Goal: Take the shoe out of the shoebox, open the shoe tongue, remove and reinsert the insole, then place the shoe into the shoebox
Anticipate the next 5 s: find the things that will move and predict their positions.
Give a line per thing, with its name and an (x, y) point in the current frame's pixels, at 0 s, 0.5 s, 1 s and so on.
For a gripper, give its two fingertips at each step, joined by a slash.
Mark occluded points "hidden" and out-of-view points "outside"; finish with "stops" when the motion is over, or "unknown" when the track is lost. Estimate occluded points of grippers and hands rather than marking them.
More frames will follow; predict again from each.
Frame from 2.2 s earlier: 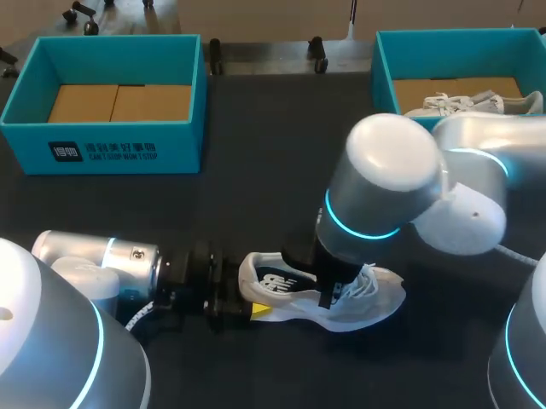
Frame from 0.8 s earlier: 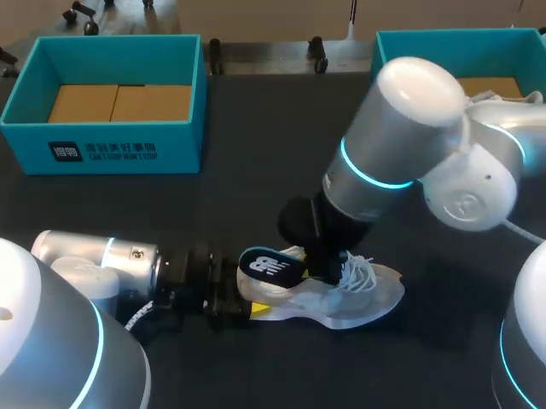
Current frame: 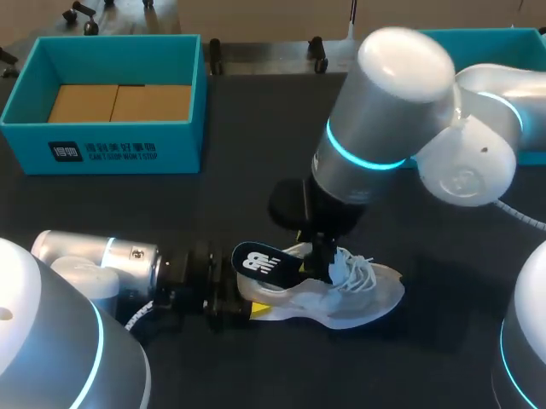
robot's right gripper: (306, 270)/(303, 244) (300, 256)/(296, 238) (289, 258)/(285, 244) (284, 253)/(284, 252) (286, 243)/(286, 243) (290, 257)/(286, 245) (283, 264)/(281, 255) (286, 268)/(283, 259) (281, 275)/(281, 274) (287, 256)/(287, 256) (292, 240)/(292, 240)

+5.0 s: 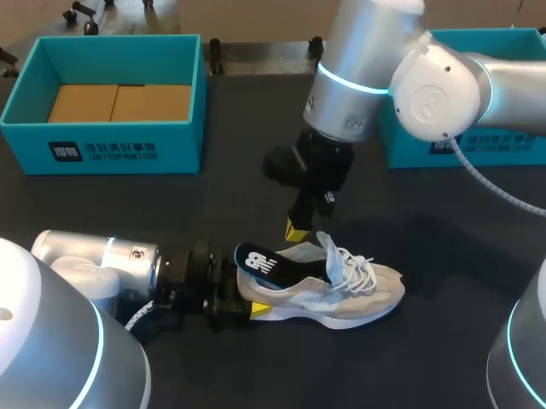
robot's right gripper: (292, 240)/(292, 240) (286, 238)/(286, 238) (282, 239)/(278, 234) (282, 245)/(274, 237) (282, 249)/(271, 242) (282, 259)/(269, 253) (283, 261)/(270, 255) (279, 262)/(266, 257) (276, 269)/(264, 264) (276, 275)/(266, 271) (277, 277)/(273, 275)

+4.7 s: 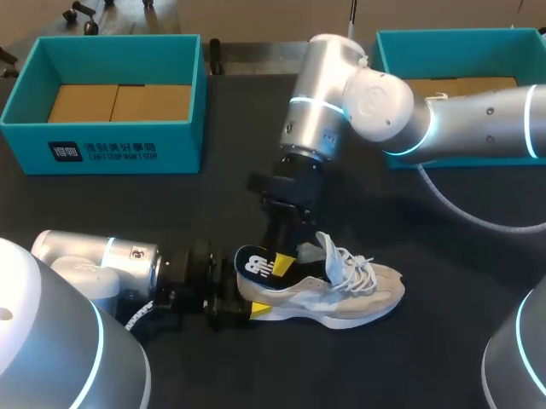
black insole with white logo: (305, 280) (302, 277) (296, 275) (290, 269) (283, 261) (275, 251) (262, 229) (255, 212) (264, 194) (278, 181) (305, 174)
robot's right gripper: (277, 277)/(266, 272) (273, 274)/(272, 274) (267, 270)/(258, 266) (272, 277)/(263, 273) (265, 274)/(264, 274) (251, 255)/(250, 254) (235, 243)/(234, 242) (232, 202)/(231, 202) (228, 192)/(227, 192) (266, 178)/(265, 177) (276, 163)/(275, 162)

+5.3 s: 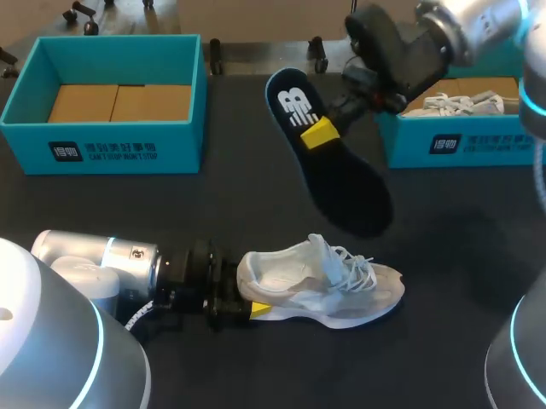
black insole with white logo: (331, 158) (338, 149) (357, 153) (375, 157) (394, 160) (394, 155) stops
robot's left gripper: (271, 271)/(271, 306) (271, 271)/(271, 306) (271, 271)/(271, 306) (271, 271)/(271, 306) (271, 271)/(271, 306) (271, 271)/(271, 306) (272, 271)/(271, 309) (264, 266)/(262, 304) (251, 269)/(246, 309) (248, 265)/(243, 305) (243, 258)/(240, 299)
robot's right gripper: (305, 144)/(304, 143) (311, 132)/(310, 131) (332, 142)/(331, 142) (352, 126)/(352, 125) (380, 125)/(379, 125) (381, 120)/(380, 119) stops

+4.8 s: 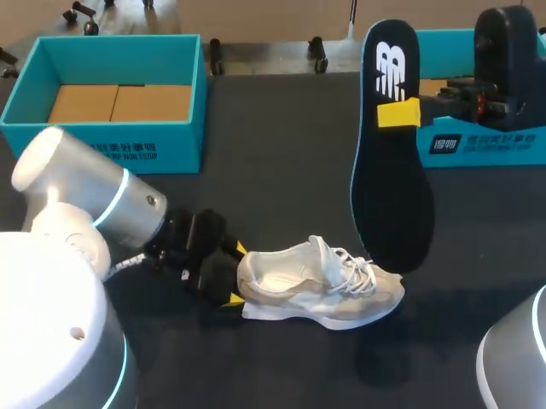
beige and white sneaker: (320, 287) (320, 287) (320, 287) (320, 287) (320, 287) (320, 287) (320, 286) (320, 286) (320, 285) (311, 278) (296, 276)
robot's left gripper: (245, 260)/(241, 300) (242, 258)/(240, 301) (243, 252)/(241, 295) (245, 248)/(244, 291) (256, 235)/(253, 279) (279, 226)/(278, 269) (295, 234)/(295, 276) (297, 247)/(299, 271) (302, 255)/(302, 258) (297, 247)/(296, 249) (281, 240)/(280, 242)

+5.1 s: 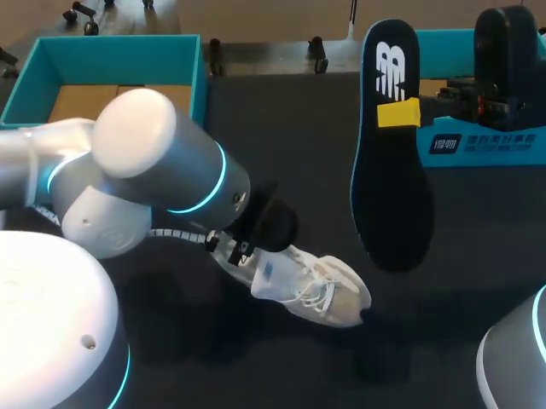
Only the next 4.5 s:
beige and white sneaker: (293, 276) (284, 274) (271, 283) (266, 290) (266, 290) (264, 288) (267, 287) (271, 288) (276, 288) (279, 288)
robot's left gripper: (279, 240)/(278, 243) (281, 233)/(279, 236) (275, 243)/(272, 245) (277, 257)/(274, 258) (276, 258)/(273, 259) (273, 253)/(270, 253) (276, 259)/(273, 259) (284, 260)/(281, 260) (294, 261)/(291, 260) (299, 262)/(296, 262)

